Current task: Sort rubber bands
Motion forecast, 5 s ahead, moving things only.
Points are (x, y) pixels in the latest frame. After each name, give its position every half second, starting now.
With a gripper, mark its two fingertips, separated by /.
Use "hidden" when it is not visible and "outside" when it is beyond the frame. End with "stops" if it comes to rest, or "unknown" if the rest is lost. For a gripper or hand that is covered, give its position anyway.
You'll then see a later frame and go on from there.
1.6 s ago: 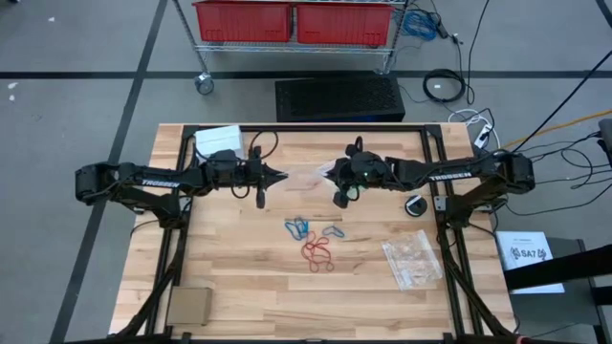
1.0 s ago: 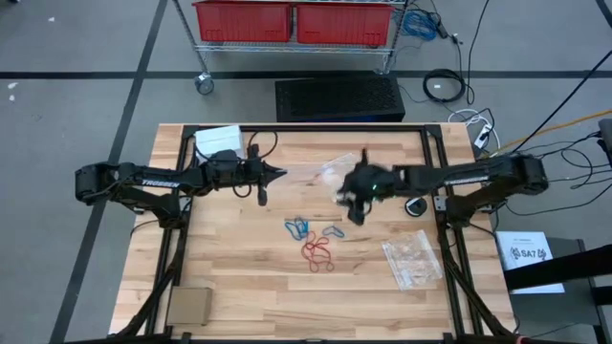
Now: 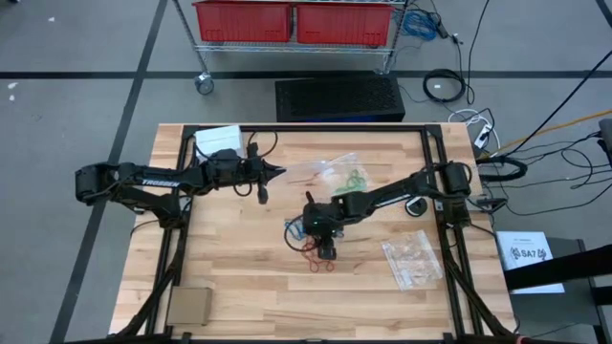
red rubber band: (321, 254) (318, 251) (314, 248) (308, 221) (304, 186) (303, 170) (302, 165) (301, 162) (299, 163) (301, 173) (302, 175)
robot's right gripper: (314, 246)/(313, 238) (313, 243)/(313, 243) (315, 234)/(315, 234) (312, 220)/(312, 220) (305, 163)/(305, 163) (302, 154)/(302, 154) (299, 144)/(299, 144) (300, 143)/(300, 143) (303, 150)/(303, 150) (301, 162)/(301, 162) (307, 154)/(307, 154)

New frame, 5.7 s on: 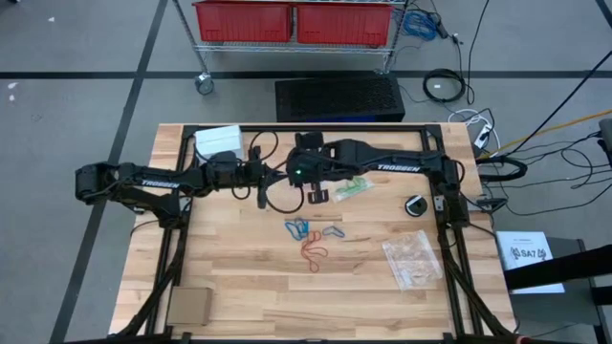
red rubber band: (315, 245) (315, 245) (315, 245) (315, 245) (315, 245) (313, 245) (312, 244) (313, 235) (309, 214) (317, 222) (314, 232)
red rubber band: (311, 255) (311, 255) (311, 255) (311, 255) (311, 255) (311, 255) (311, 254) (312, 243) (308, 221) (317, 226) (313, 235)
robot's right gripper: (304, 168)/(304, 168) (306, 174)/(306, 172) (313, 191)/(313, 179) (322, 234)/(321, 223) (317, 242)/(315, 232) (317, 244)/(315, 234) (320, 235)/(320, 235) (320, 219)/(320, 219) (312, 208)/(312, 208) (318, 211)/(318, 211) (322, 236)/(322, 236)

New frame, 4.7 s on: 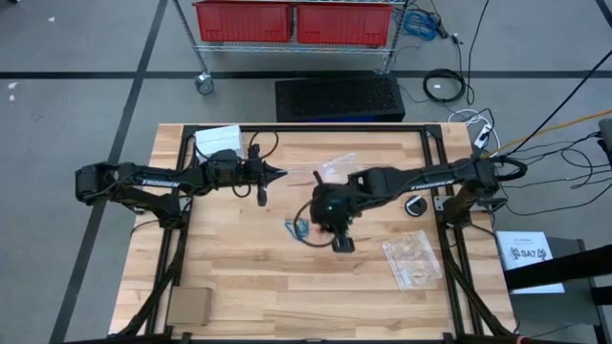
red rubber band: (322, 230) (308, 233) hidden hidden hidden hidden (321, 213) (322, 200) (314, 177) (312, 166) (310, 164)
red rubber band: (323, 232) (307, 237) hidden hidden hidden hidden (323, 216) stops
robot's right gripper: (322, 231)/(322, 231) (318, 225)/(318, 225) (318, 198)/(318, 195) (318, 213)/(318, 200) (318, 226)/(319, 213) (325, 221)/(325, 221) (327, 211)/(327, 211) (329, 198)/(329, 198) (310, 169)/(310, 169) (307, 154)/(307, 154) (306, 151)/(306, 151)

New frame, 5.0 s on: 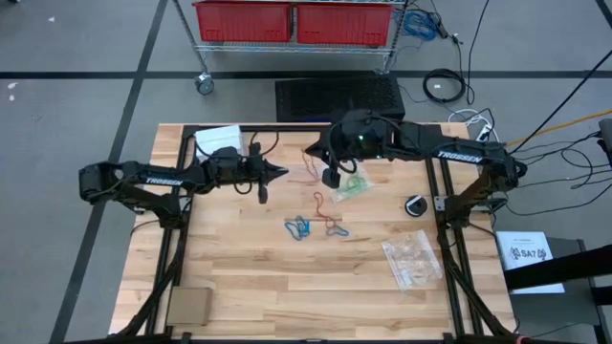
robot's right gripper: (306, 151)/(306, 151) (307, 150)/(307, 150) (306, 151)/(306, 151) (304, 156)/(304, 156) (305, 154)/(305, 154) (304, 154)/(304, 154) (303, 155)/(303, 155) (305, 162)/(305, 162) (306, 164)/(306, 164) (305, 168)/(305, 168) (308, 170)/(308, 168)

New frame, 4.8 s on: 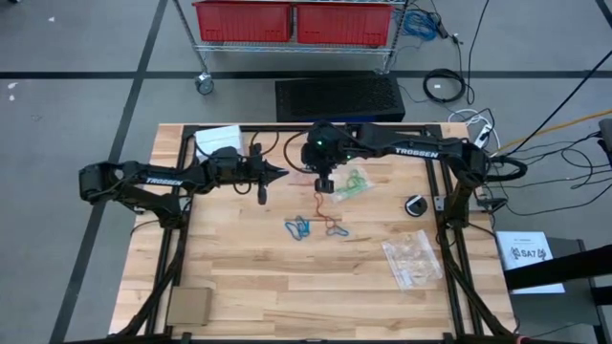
red rubber band: (324, 211) (324, 211) (324, 211) (324, 211) hidden hidden (322, 216) hidden hidden (297, 154) (297, 154)
robot's right gripper: (307, 169)/(307, 169) (310, 175)/(311, 165) (323, 214)/(325, 203) (318, 212)/(323, 204) (320, 215)/(323, 210) (314, 213)/(314, 212) (300, 185)/(300, 185) (303, 158)/(303, 158) (303, 151)/(303, 151) (301, 141)/(301, 141) (300, 140)/(300, 140)

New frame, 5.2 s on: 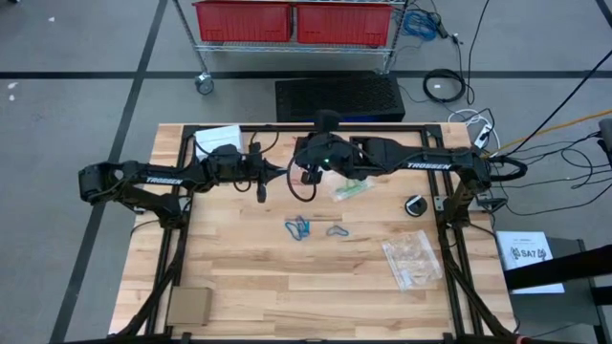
red rubber band: (297, 154) (296, 152) (295, 157) (296, 163) (296, 169) (295, 167) (294, 167) (294, 166) (294, 168) (296, 172) (298, 175)
robot's right gripper: (300, 138)/(300, 138) (302, 142)/(302, 142) (301, 152)/(301, 152) (303, 156)/(303, 156) (305, 161)/(305, 161) (304, 165)/(304, 165) (304, 170)/(304, 170) (304, 167)/(304, 167) (302, 166)/(302, 166) stops

